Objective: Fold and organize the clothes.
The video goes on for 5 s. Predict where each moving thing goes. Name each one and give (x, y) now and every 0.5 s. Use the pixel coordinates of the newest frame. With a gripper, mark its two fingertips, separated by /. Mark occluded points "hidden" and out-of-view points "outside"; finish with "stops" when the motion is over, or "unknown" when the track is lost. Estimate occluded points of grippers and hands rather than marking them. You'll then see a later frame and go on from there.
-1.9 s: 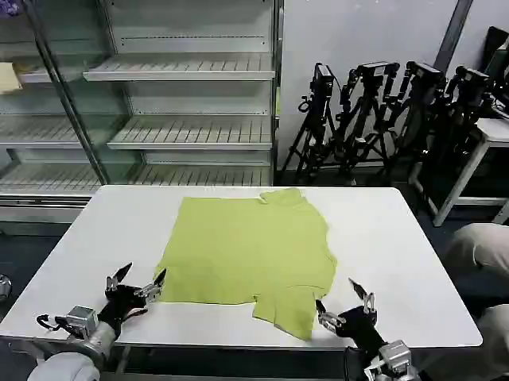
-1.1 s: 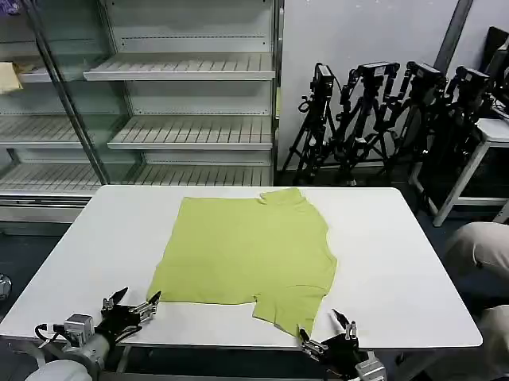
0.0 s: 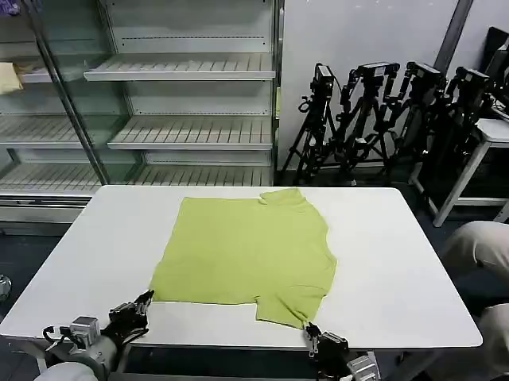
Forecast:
lime green T-shirt: (250, 254) (251, 252) (251, 242) (249, 234) (249, 232) (249, 231) (249, 232) (249, 232) (249, 232) (249, 234) (250, 244)
robot's left gripper: (153, 292)/(153, 292) (156, 273)/(157, 273) (161, 251)/(161, 251) (166, 241)/(166, 241) (166, 235)/(167, 235) (156, 235)/(179, 234) (150, 238)/(175, 238) (166, 255)/(167, 255) (169, 261)/(169, 261) (170, 264)/(170, 264) (166, 276)/(167, 276)
robot's right gripper: (302, 317)/(302, 317) (302, 284)/(302, 284) (300, 252)/(300, 252) (303, 236)/(303, 236) (303, 235)/(303, 235) (293, 235)/(318, 226) (304, 245)/(329, 237) (321, 258)/(321, 258) (321, 261)/(321, 261) (323, 266)/(323, 266) (326, 284)/(326, 284)

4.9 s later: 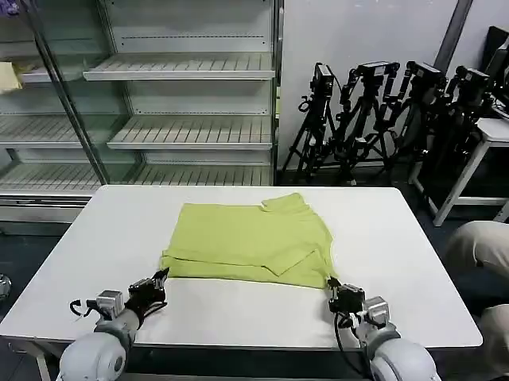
lime green T-shirt: (251, 242) (250, 252) (250, 261) (250, 271) (250, 271) (250, 271) (250, 271) (250, 271) (250, 271) (249, 271) (247, 276)
robot's left gripper: (167, 272)/(168, 272) (162, 295)/(162, 295) (137, 303)/(167, 306) (138, 269)/(167, 273) (151, 235)/(177, 238) (165, 224)/(188, 227) (166, 222)/(188, 225) (179, 226)/(179, 226) (181, 227)/(182, 227) (176, 225)/(177, 225) (174, 232)/(174, 232)
robot's right gripper: (325, 280)/(325, 280) (331, 299)/(331, 299) (322, 304)/(351, 292) (317, 258)/(346, 250) (299, 220)/(325, 216) (298, 209)/(322, 207) (292, 209)/(313, 207) (299, 211)/(299, 211) (297, 212)/(297, 212) (299, 211)/(299, 211) (308, 216)/(308, 216)

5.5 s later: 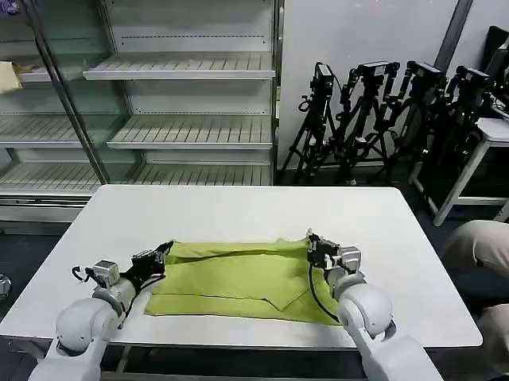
lime green T-shirt: (246, 281) (245, 285) (245, 286) (245, 286) (245, 286) (245, 286) (244, 285) (243, 285) (229, 284) (211, 282) (213, 284)
robot's left gripper: (172, 243)/(172, 243) (177, 255)/(178, 255) (172, 259)/(173, 260) (157, 259)/(181, 264) (159, 260)/(184, 264) (167, 272)/(170, 272) (170, 278)/(171, 278) (172, 273)/(172, 273) (117, 258)/(117, 258) (130, 244)/(130, 244) (211, 256)/(211, 256)
robot's right gripper: (308, 234)/(308, 234) (312, 249)/(312, 249) (316, 253)/(316, 253) (302, 261)/(329, 254) (304, 262)/(332, 255) (305, 265)/(333, 258) (306, 267)/(334, 260) (306, 267)/(334, 260) (306, 267)/(335, 259) (310, 267)/(338, 260) (314, 268)/(343, 261)

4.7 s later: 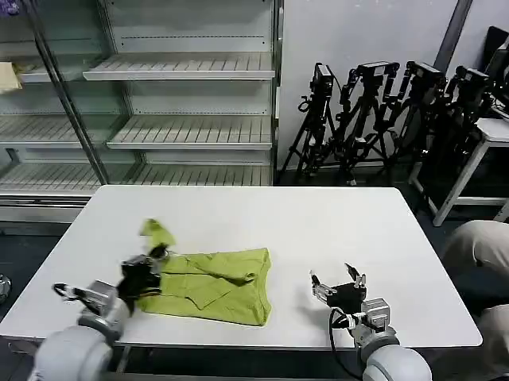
lime green T-shirt: (204, 282) (220, 285) (224, 285) (224, 286) (224, 287) (224, 287) (225, 287) (225, 287) (226, 287) (225, 287) (184, 284)
robot's left gripper: (168, 246)/(168, 246) (226, 261)/(227, 261) (239, 255)/(239, 255) (233, 246)/(234, 246) (229, 254)/(258, 265) (242, 248)/(271, 260) (188, 254)/(216, 259) (171, 273)/(198, 273) (188, 280)/(188, 280) (193, 281)/(193, 281) (167, 271)/(167, 271)
robot's right gripper: (312, 268)/(341, 261) (314, 267)/(343, 261) (314, 267)/(342, 260) (315, 267)/(343, 260) (320, 267)/(348, 261) (324, 265)/(354, 259) (326, 265)/(356, 259) (327, 266)/(357, 260) (327, 267)/(357, 261) (326, 267)/(355, 262) (323, 265)/(353, 259)

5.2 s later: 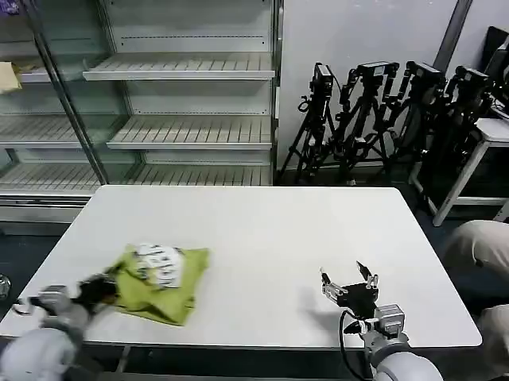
lime green T-shirt: (156, 283) (50, 260) (149, 278) (185, 283) (222, 288) (236, 290) stops
robot's left gripper: (122, 264)/(122, 264) (23, 229)/(23, 229) (171, 257)/(171, 257) (237, 256)/(258, 267) (266, 243)/(297, 257) (217, 218)/(246, 228) (156, 224)/(187, 230) (134, 229)/(167, 234) (130, 233)/(163, 237) stops
robot's right gripper: (321, 264)/(350, 258) (322, 264)/(352, 258) (331, 264)/(361, 258) (342, 242)/(373, 237) (335, 218)/(366, 212) (329, 216)/(359, 209) (317, 223)/(346, 214) (279, 250)/(306, 236) (269, 262)/(293, 248) (275, 257)/(298, 245) (284, 248)/(309, 237)

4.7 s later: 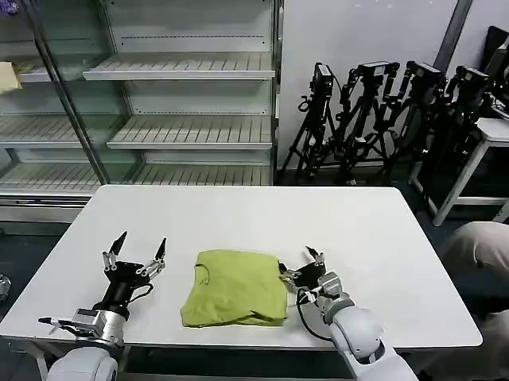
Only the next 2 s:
robot's left gripper: (131, 235)/(163, 239) (132, 226)/(165, 232) (140, 217)/(172, 224) (140, 215)/(172, 222) (144, 209)/(177, 216)
robot's right gripper: (278, 257)/(301, 245) (293, 237)/(318, 227) (304, 220)/(332, 211) (314, 214)/(343, 205) (317, 213)/(347, 204)

